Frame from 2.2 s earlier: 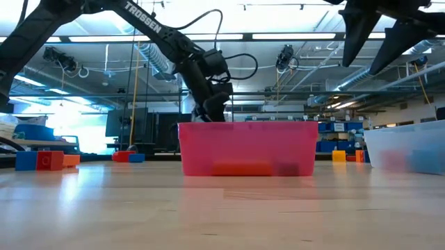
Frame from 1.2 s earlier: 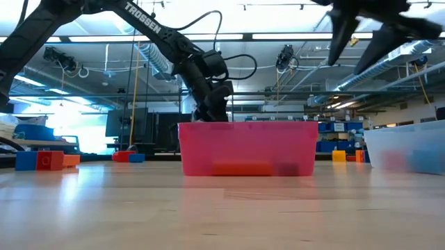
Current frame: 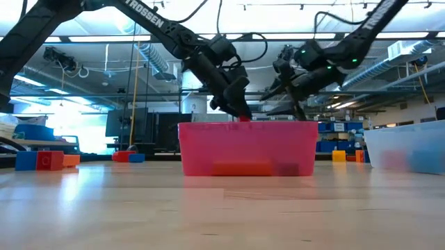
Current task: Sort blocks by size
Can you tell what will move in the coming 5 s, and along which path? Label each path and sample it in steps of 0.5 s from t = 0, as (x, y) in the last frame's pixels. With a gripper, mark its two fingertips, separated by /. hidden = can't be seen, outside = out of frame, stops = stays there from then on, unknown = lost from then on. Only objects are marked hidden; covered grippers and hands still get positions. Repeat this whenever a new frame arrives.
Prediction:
robot's left gripper: (245, 119)/(251, 117) (246, 115)/(254, 113) (240, 121)/(248, 119) (241, 122)/(249, 119) (242, 122)/(251, 118) (226, 130)/(238, 128) (231, 124)/(248, 121) (246, 113)/(262, 109) (241, 122)/(256, 118) (214, 101)/(231, 96) (153, 106)/(170, 101)
robot's right gripper: (259, 100)/(265, 113) (247, 107)/(252, 118) (249, 116)/(255, 125) (245, 113)/(251, 122) (247, 113)/(252, 122) (250, 114)/(255, 123) (249, 111)/(253, 121) (245, 114)/(250, 121) (247, 118)/(252, 125) (266, 111)/(272, 119) (291, 104)/(299, 111)

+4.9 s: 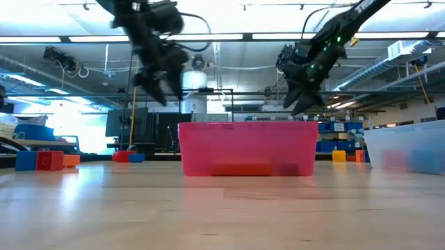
long blue block: (29, 160) (29, 160) (29, 160) (29, 160) (29, 160) (31, 161) (31, 161) (76, 120) (123, 89) (172, 70) (220, 52)
red square block: (50, 160) (50, 160) (50, 160) (50, 160) (50, 160) (58, 160) (63, 160) (67, 160) stops
robot's left gripper: (165, 106)/(182, 101) (81, 115)/(93, 114) (47, 131)/(48, 134) (46, 137)/(44, 134) (37, 146)/(27, 147) (33, 160)/(24, 164) (24, 161)/(19, 164) (55, 130)/(54, 128) (132, 89)/(135, 83) (181, 60)/(185, 49) (224, 57)/(229, 44)
robot's right gripper: (283, 107)/(291, 114) (302, 79)/(312, 85) (299, 72)/(312, 79) (297, 67)/(311, 75) (292, 64)/(305, 73) (291, 62)/(304, 71) (291, 62)/(304, 71) (291, 62)/(304, 71) (281, 64)/(291, 73) (256, 60)/(261, 76) (250, 31)/(251, 49)

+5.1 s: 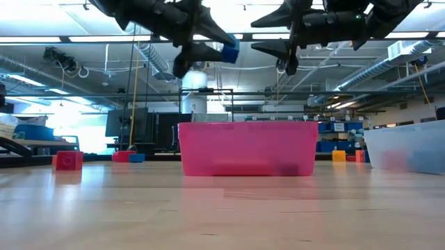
long blue block: (230, 49) (249, 40) (265, 39) (274, 39) (274, 40) (275, 40) (293, 42) (351, 65) (425, 98) (426, 124) (412, 141)
robot's left gripper: (230, 59)/(235, 46) (253, 47)/(257, 31) (269, 42)/(273, 27) (273, 44)/(278, 29) (272, 48)/(278, 28) (271, 51)/(278, 27) (264, 50)/(270, 26) (222, 45)/(227, 27) (185, 61)/(187, 40) (176, 63)/(175, 40) (174, 64)/(172, 41)
robot's right gripper: (251, 27)/(251, 46) (251, 22)/(250, 47) (252, 20)/(250, 39) (251, 24)/(250, 36) (252, 25)/(250, 37) (252, 31)/(251, 44) (267, 27)/(266, 40) (327, 71)/(333, 77) (407, 124)/(421, 125) (409, 129)/(431, 131) (388, 59)/(408, 66)

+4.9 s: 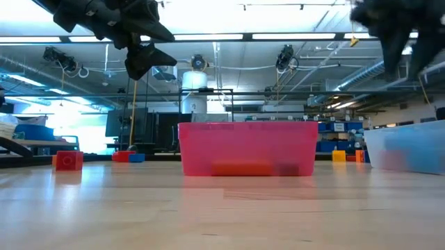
dark block: hidden hidden hidden hidden hidden (398, 21) (316, 75) (262, 127) (275, 153) stops
robot's left gripper: (176, 63)/(174, 40) (164, 75)/(162, 54) (166, 76)/(164, 57) (168, 77)/(167, 59) (168, 77)/(167, 58) (168, 76)/(167, 58) (172, 70)/(172, 51) (170, 69)/(170, 48) stops
robot's right gripper: (393, 76)/(414, 81) outside outside outside outside outside (257, 62)/(264, 67) (246, 128)/(253, 132) (250, 108)/(263, 115) (370, 54)/(390, 63) outside

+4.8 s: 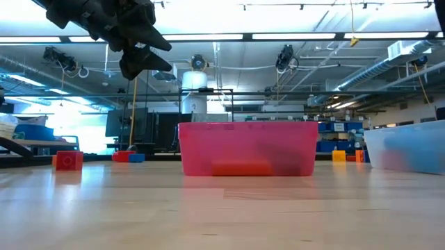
robot's left gripper: (171, 69)/(171, 49) (174, 64)/(175, 44) (176, 65)/(179, 47) (181, 57)/(187, 41) (181, 57)/(187, 41) (181, 57)/(187, 41) (181, 57)/(187, 40) (181, 57)/(187, 40) (179, 62)/(184, 46) stops
robot's right gripper: outside (413, 57)/(444, 57) (388, 90)/(417, 92) (363, 121)/(385, 121) (361, 145)/(383, 144) (362, 154)/(382, 152) (363, 153)/(384, 151) (364, 153)/(381, 152) (363, 164)/(380, 164) (365, 164)/(382, 163) (361, 162)/(384, 160)

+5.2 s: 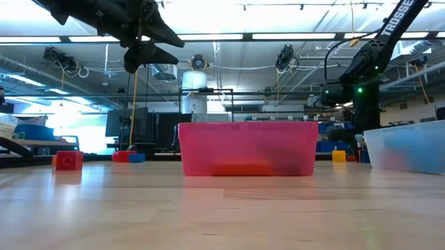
small blue block: (366, 156) (366, 156) (346, 133) (295, 85) (254, 83) (238, 110) hidden hidden hidden hidden hidden
robot's left gripper: (179, 62)/(184, 46) (179, 62)/(185, 45) (179, 62)/(185, 45) (179, 62)/(185, 46) (179, 61)/(185, 45) (179, 62)/(185, 45) (178, 62)/(185, 46) (162, 61)/(167, 48) (140, 51)/(150, 32) (110, 67)/(129, 49) (14, 79)/(45, 59)
robot's right gripper: (359, 163)/(380, 162) (362, 167)/(376, 167) (343, 146)/(356, 149) (283, 70)/(289, 79) (237, 79)/(245, 84) (234, 134)/(242, 136) (237, 139)/(249, 141) (263, 80)/(276, 82) (327, 57)/(347, 66) (361, 52)/(379, 65) (382, 39)/(394, 55)

